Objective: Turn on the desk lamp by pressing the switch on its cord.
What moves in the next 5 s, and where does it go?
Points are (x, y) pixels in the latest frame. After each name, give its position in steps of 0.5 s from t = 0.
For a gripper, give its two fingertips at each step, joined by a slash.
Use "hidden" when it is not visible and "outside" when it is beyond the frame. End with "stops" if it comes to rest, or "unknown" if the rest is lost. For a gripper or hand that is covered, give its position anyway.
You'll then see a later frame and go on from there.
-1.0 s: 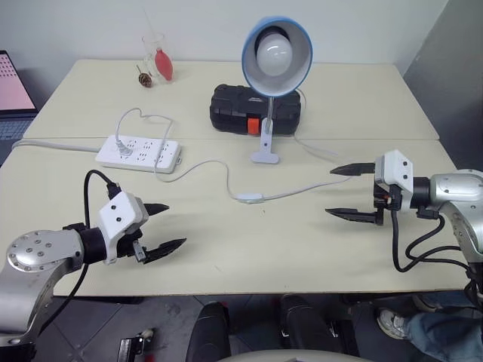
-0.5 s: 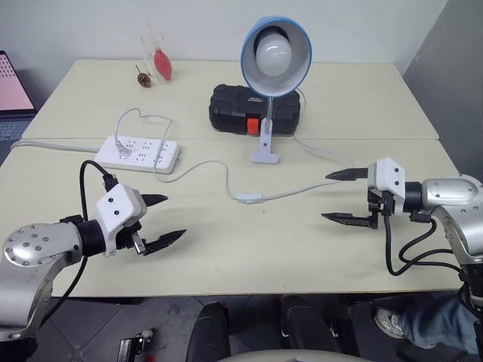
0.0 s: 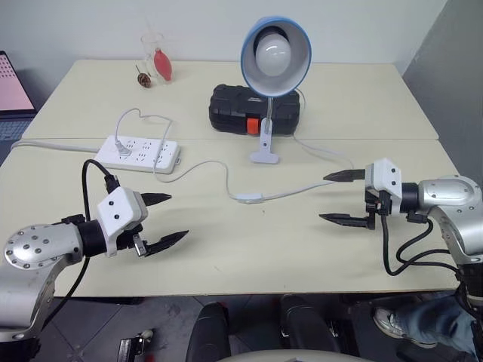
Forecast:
left gripper: (172, 197)/(189, 231) (177, 206)/(192, 241) (186, 210)/(198, 246) (187, 213)/(199, 248) (197, 203)/(209, 239) (207, 190)/(219, 227) (226, 183)/(237, 218) (235, 182)/(244, 214) (239, 190)/(245, 210) (242, 198)/(247, 208) (241, 190)/(244, 210)
right gripper: (323, 178)/(318, 215) (304, 173)/(301, 210) (262, 177)/(259, 207) (257, 179)/(254, 207) (255, 185)/(252, 206) (253, 190)/(251, 202) (251, 191)/(250, 202) (251, 193)/(251, 204) stops

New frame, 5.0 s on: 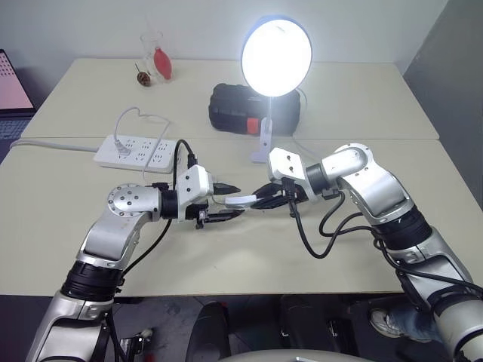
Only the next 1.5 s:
white inline cord switch: (241, 201) (248, 198) (251, 196) (253, 195)
left gripper: (241, 190)/(244, 210) (221, 190)/(227, 228) (211, 189)/(222, 225) (202, 189)/(216, 222)
right gripper: (251, 195)/(250, 207) (257, 192)/(257, 203) (268, 182)/(269, 204) (279, 171)/(281, 204)

